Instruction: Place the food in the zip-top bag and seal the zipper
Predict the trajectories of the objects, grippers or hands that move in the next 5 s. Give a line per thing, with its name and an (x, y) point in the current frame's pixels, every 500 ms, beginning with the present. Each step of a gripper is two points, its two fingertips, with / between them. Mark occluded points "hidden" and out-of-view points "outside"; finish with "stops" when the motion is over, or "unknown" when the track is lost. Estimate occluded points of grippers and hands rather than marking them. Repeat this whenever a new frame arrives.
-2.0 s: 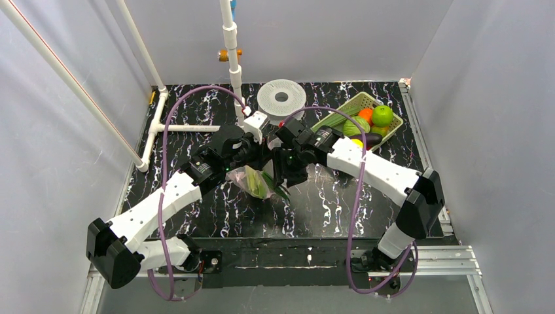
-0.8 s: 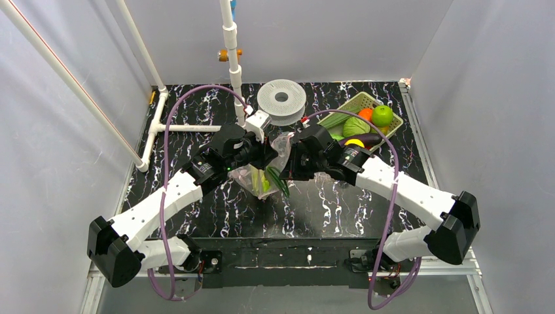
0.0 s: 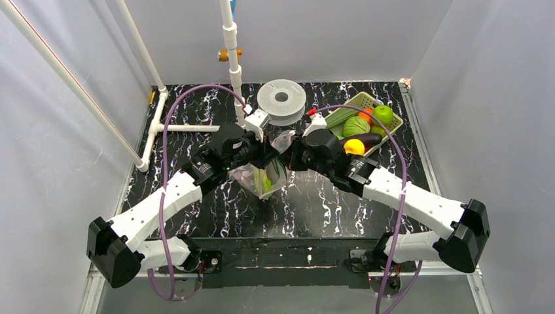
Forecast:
robot's right gripper: (280, 156)/(280, 156) (275, 169)/(275, 169) (279, 173)/(289, 172) (306, 164)/(322, 165) (346, 152)/(370, 164) (349, 149)/(373, 161) (336, 113)/(356, 129) (331, 110)/(343, 130) (339, 108)/(357, 124) (371, 120)/(389, 137) (370, 126)/(384, 141)

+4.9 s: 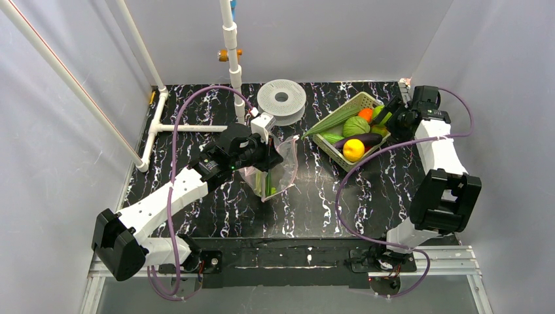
green onion bunch: (265, 181) (265, 181) (265, 181) (265, 181) (265, 181) (265, 182) (264, 183) (264, 182) (266, 182) (274, 183) (277, 184)
purple eggplant: (359, 141) (359, 140) (357, 140) (357, 130) (360, 119) (356, 119) (340, 133) (330, 144) (310, 160) (298, 158) (293, 154)
robot's right gripper: (371, 122)/(387, 138) (367, 128)/(380, 142) (366, 131)/(375, 141) (368, 121)/(375, 130) (379, 108)/(385, 118) (347, 113)/(354, 118) (337, 147)/(346, 145) (340, 148)/(351, 143) (308, 166)/(318, 157) (295, 157)/(306, 148) (279, 152)/(290, 143)

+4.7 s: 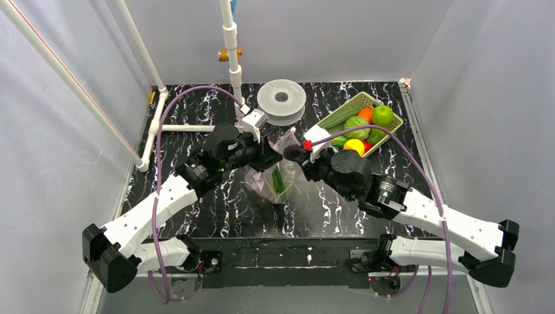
purple eggplant: (296, 154) (291, 154) (285, 159) (279, 173) stops
robot's right gripper: (296, 158)/(306, 148) (279, 152)/(290, 143) (281, 160)/(296, 151) (290, 166)/(311, 156) (328, 150)/(353, 149) (341, 146)/(364, 155) (345, 148)/(366, 160) (346, 147)/(368, 157) (347, 147)/(363, 153) (349, 147)/(360, 151) (355, 146)/(355, 146)

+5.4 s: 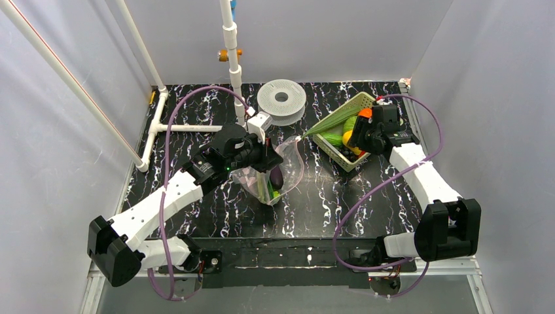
yellow bell pepper: (353, 141) (353, 142) (352, 142) (352, 141) (346, 137) (310, 154) (294, 158) (281, 159) (276, 159) (272, 162) (271, 160)
robot's left gripper: (283, 158)/(283, 158) (283, 159)/(283, 159) (284, 160)/(284, 160) (284, 159)/(284, 159) (284, 159)/(284, 159) (284, 159)/(284, 159) (276, 153)/(276, 153) (275, 148)/(275, 148) (278, 151)/(278, 151) (280, 154)/(280, 154) (282, 156)/(282, 156)
robot's right gripper: (349, 142)/(364, 147) (344, 130)/(366, 137) (345, 136)/(361, 140) (346, 135)/(361, 140) (346, 123)/(361, 128) (305, 160)/(316, 156) (278, 171)/(286, 167) (280, 167)/(289, 160) (276, 159)/(289, 153) (279, 160)/(297, 152) (313, 152)/(336, 147)

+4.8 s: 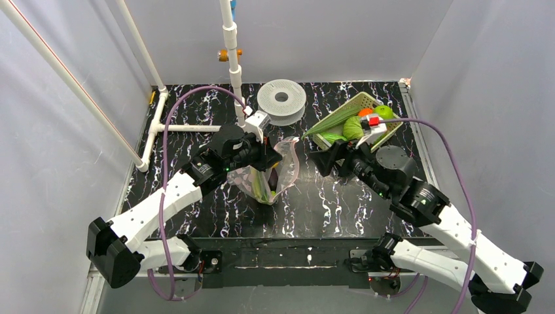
dark grape bunch: hidden hidden (346, 153) (347, 154) (350, 157) (350, 155) (351, 146) (331, 157) (306, 171) (285, 172) (283, 166)
robot's right gripper: (311, 152)/(333, 147) (349, 136)/(374, 145) (343, 132)/(365, 144) (337, 144)/(356, 156) (338, 155)/(351, 163) (345, 154)/(348, 156) (352, 141)/(356, 143) (329, 157)/(333, 158) (302, 164)/(305, 164) (282, 167)/(285, 167) (278, 158)/(281, 159)

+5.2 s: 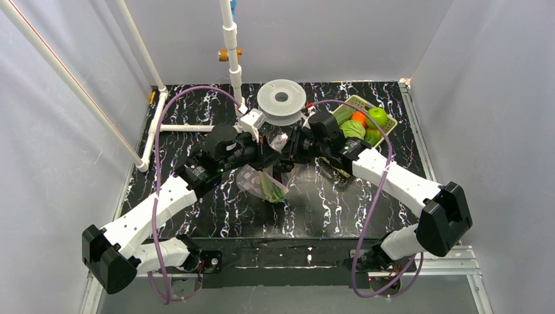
green onion bunch: (271, 187) (270, 188) (264, 187) (265, 186) (265, 186) (257, 186) stops
purple eggplant: (277, 177) (277, 177) (274, 178) (273, 178) (273, 178) (269, 180) stops
dark grape bunch: (283, 163) (284, 161) (281, 165) (278, 169) (278, 170) (272, 178) (273, 177) (271, 176) stops
robot's left gripper: (282, 155)/(282, 155) (280, 154)/(280, 154) (277, 153)/(277, 153) (277, 154)/(277, 154) (277, 154)/(277, 154) (277, 153)/(277, 153) (277, 153)/(277, 153) (274, 150)/(274, 150) (269, 148)/(269, 148) (272, 151)/(272, 151) (272, 152)/(272, 152)
robot's right gripper: (277, 156)/(280, 158) (277, 155)/(280, 156) (276, 154)/(279, 155) (270, 161)/(273, 161) (271, 162)/(279, 163) (285, 160)/(298, 162) (287, 172)/(292, 173) (294, 160)/(294, 160) (287, 161)/(289, 161) (318, 137)/(340, 139) (343, 135)/(368, 144)

